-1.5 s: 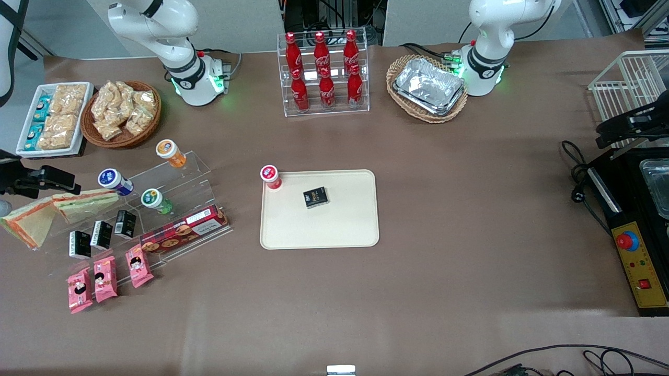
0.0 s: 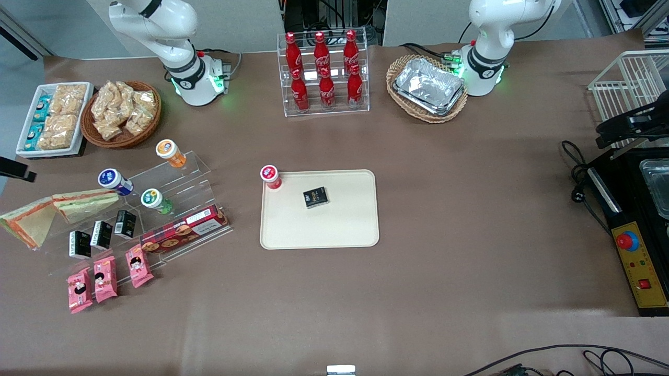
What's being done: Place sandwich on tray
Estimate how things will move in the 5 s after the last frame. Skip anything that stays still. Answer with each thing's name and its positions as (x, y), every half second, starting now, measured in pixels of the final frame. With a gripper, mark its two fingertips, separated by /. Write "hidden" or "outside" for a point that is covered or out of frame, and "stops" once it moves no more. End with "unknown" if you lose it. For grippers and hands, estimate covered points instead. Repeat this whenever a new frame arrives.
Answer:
left gripper: (32, 181)/(36, 173) (27, 189)/(30, 181) (20, 193)/(23, 186) (13, 198)/(17, 191) (19, 208)/(23, 201) (28, 215)/(34, 207) (32, 218)/(38, 210) (34, 220)/(40, 212) (30, 221)/(36, 213) (20, 220)/(25, 212) (22, 222)/(28, 213)

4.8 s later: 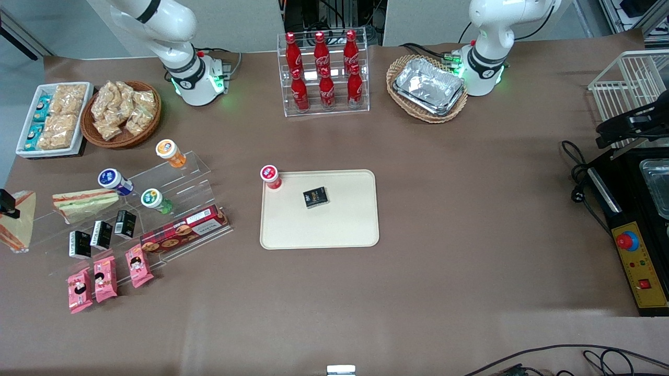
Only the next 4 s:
wrapped triangular sandwich: (16, 221) (59, 231) (183, 226) (280, 217) (301, 221) (317, 223) stops
left gripper: (13, 219)/(18, 211) (55, 228)/(63, 218) (171, 229)/(179, 215) (274, 221)/(279, 210) (297, 226)/(301, 215) (315, 229)/(317, 217) (309, 231)/(312, 216) (251, 220)/(255, 205) (193, 209)/(198, 195)

